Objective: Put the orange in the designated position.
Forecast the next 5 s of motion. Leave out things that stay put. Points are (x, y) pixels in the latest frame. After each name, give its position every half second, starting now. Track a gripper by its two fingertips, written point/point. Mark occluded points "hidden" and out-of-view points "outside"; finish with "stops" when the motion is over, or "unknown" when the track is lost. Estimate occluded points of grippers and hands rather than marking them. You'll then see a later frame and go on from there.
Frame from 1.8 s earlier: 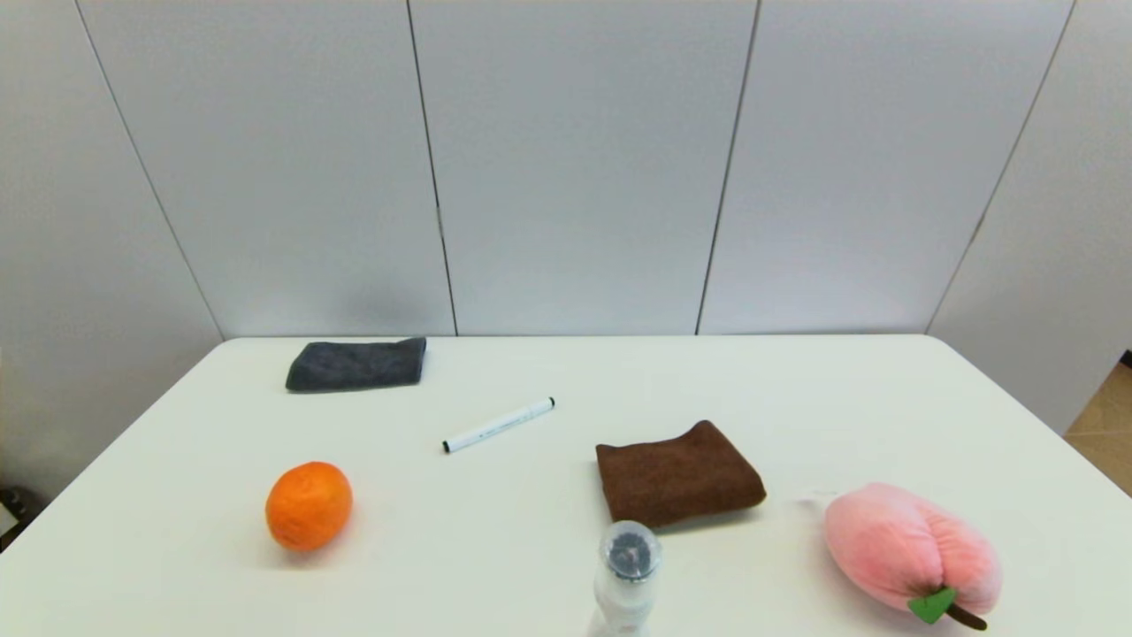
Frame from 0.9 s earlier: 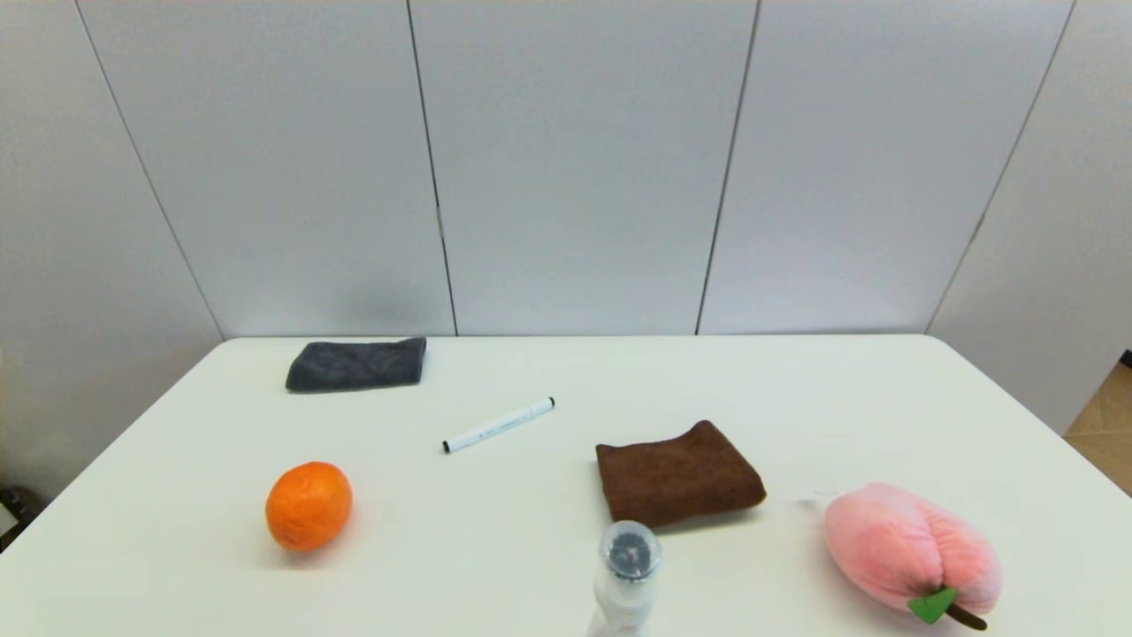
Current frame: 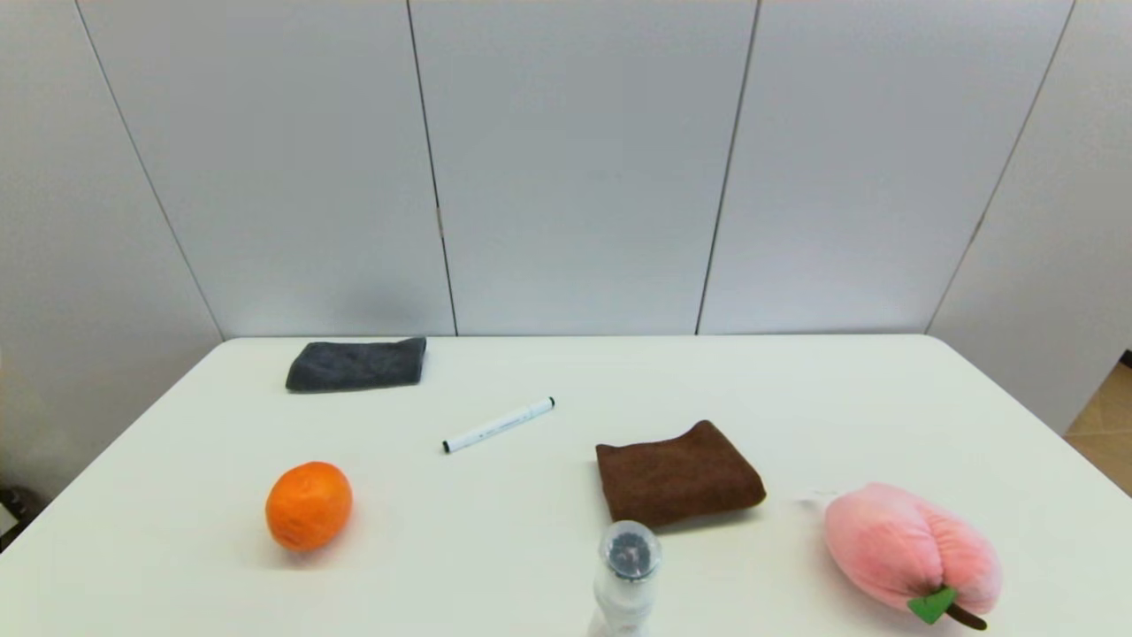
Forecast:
robot's right gripper: outside (982, 303)/(1086, 262) (768, 255)/(832, 225) (645, 318)/(698, 280) (572, 354)/(622, 304) (504, 379)/(556, 318) (410, 434)/(467, 353) (342, 498)/(404, 401) (338, 513)/(395, 418) (322, 538)/(373, 439) (299, 546)/(350, 445)

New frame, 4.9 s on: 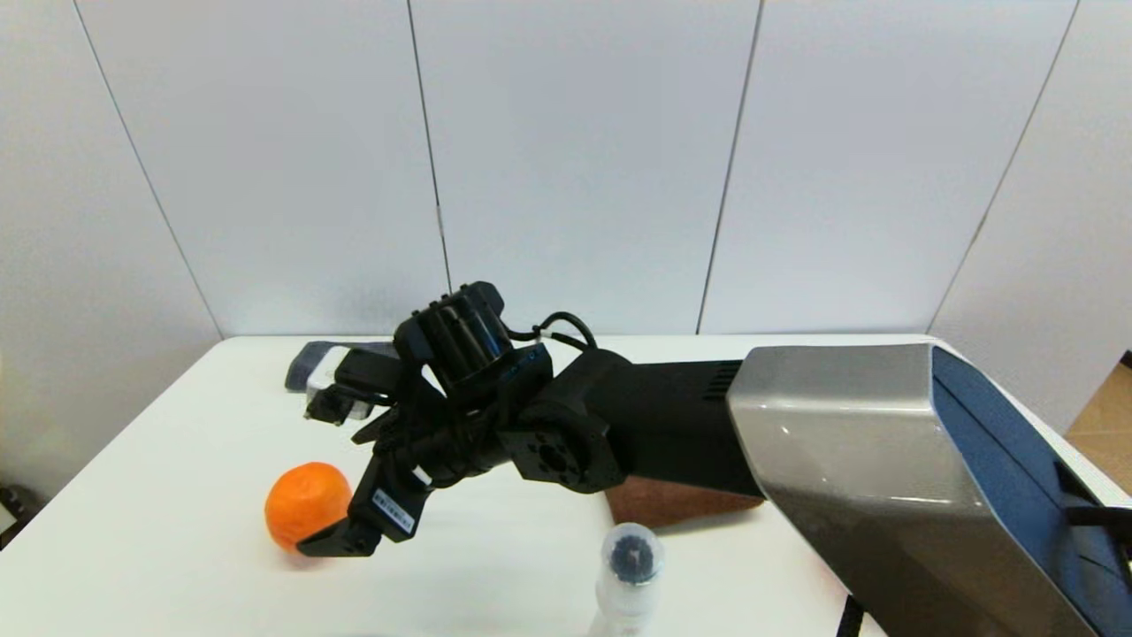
robot's right gripper: (299, 544)/(350, 442) (294, 543)/(343, 444) (278, 546)/(328, 445) (281, 556)/(329, 455) (271, 548)/(320, 448) (276, 551)/(323, 452) (281, 558)/(327, 460) (282, 560)/(328, 462) (280, 551)/(327, 455) stops

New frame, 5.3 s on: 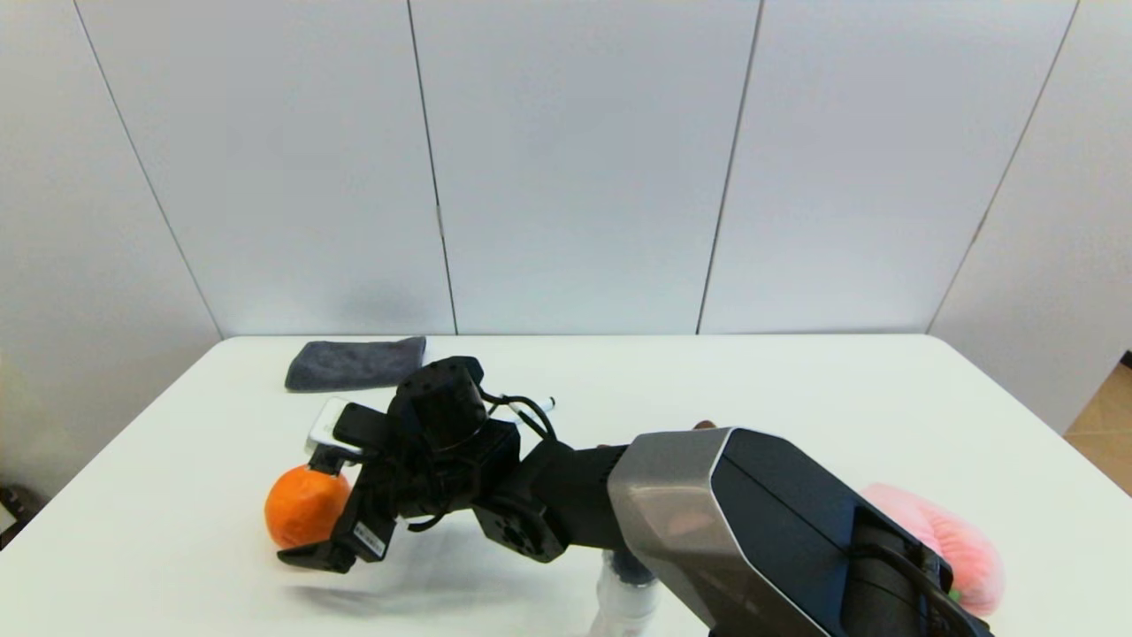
orange: (309, 506) (309, 506) (309, 506) (304, 512) (301, 515) (294, 504) (285, 466) (359, 382) (470, 321) (575, 281) (663, 273)
robot's right gripper: (279, 550)/(326, 456) (274, 553)/(321, 456) (270, 561)/(317, 463) (272, 563)/(319, 465) (282, 544)/(312, 481) (280, 540)/(310, 478) (257, 503)/(293, 437) (333, 404)/(367, 352) (455, 325)/(483, 289) (559, 288)/(585, 262) (646, 279)/(672, 259)

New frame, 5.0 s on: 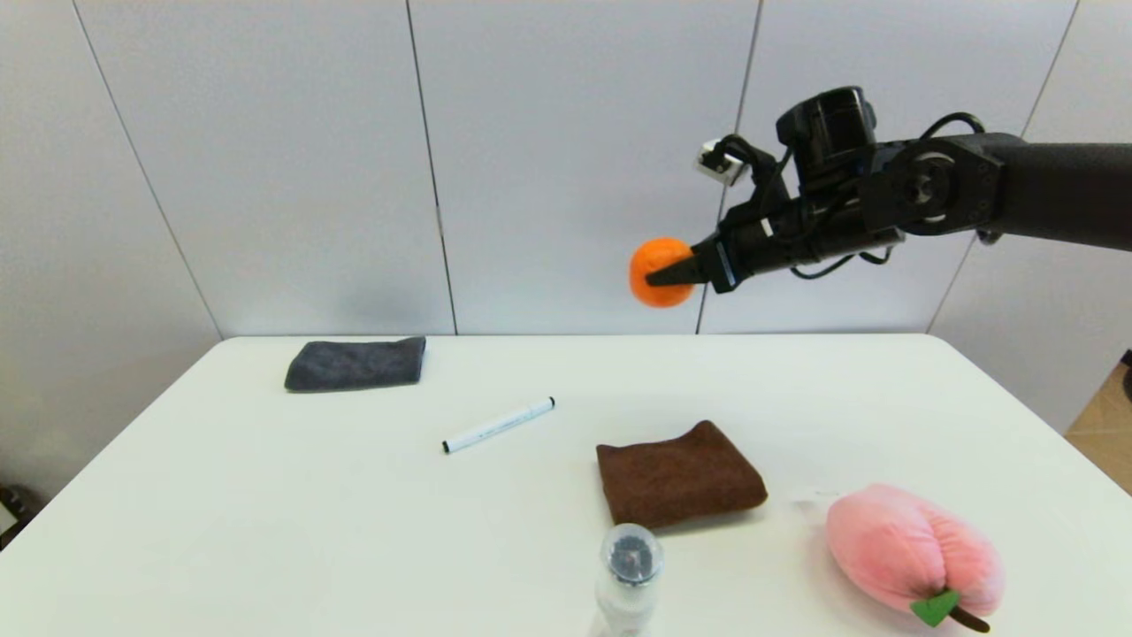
orange: (663, 273) (730, 302) (758, 331) (777, 360) (795, 389) (799, 412) (796, 429) (789, 431) (784, 432) (781, 435) (776, 438)
robot's right gripper: (646, 279)/(672, 259) (712, 310)/(736, 289) (768, 338)/(792, 317) (779, 376)/(801, 353) (786, 403)/(807, 379) (789, 420)/(809, 395) (786, 441)/(804, 415) (778, 441)/(796, 415) (775, 443)/(792, 416) (773, 446)/(790, 419) (766, 450)/(782, 421)

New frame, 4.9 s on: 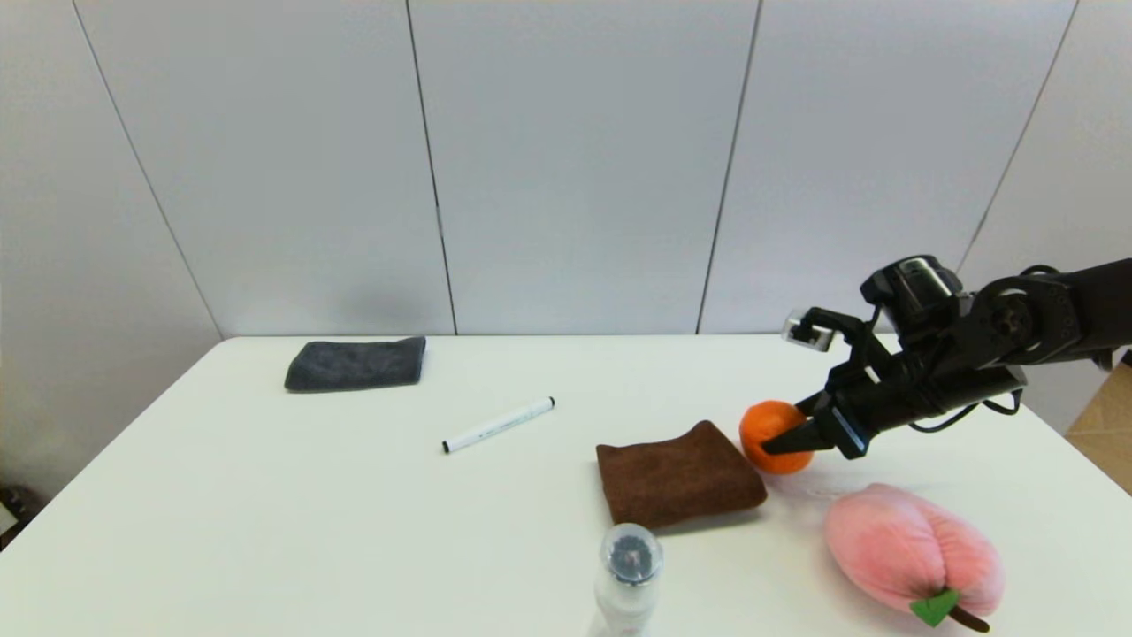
orange: (776, 437) (775, 439) (775, 441) (789, 448) stops
robot's right gripper: (767, 449)/(784, 421) (765, 450)/(782, 422) (766, 453)/(782, 425) (766, 462)/(786, 422) (764, 462)/(787, 417) (765, 384)/(793, 336) (836, 285)/(877, 226) (1043, 258)/(1099, 181) outside outside outside

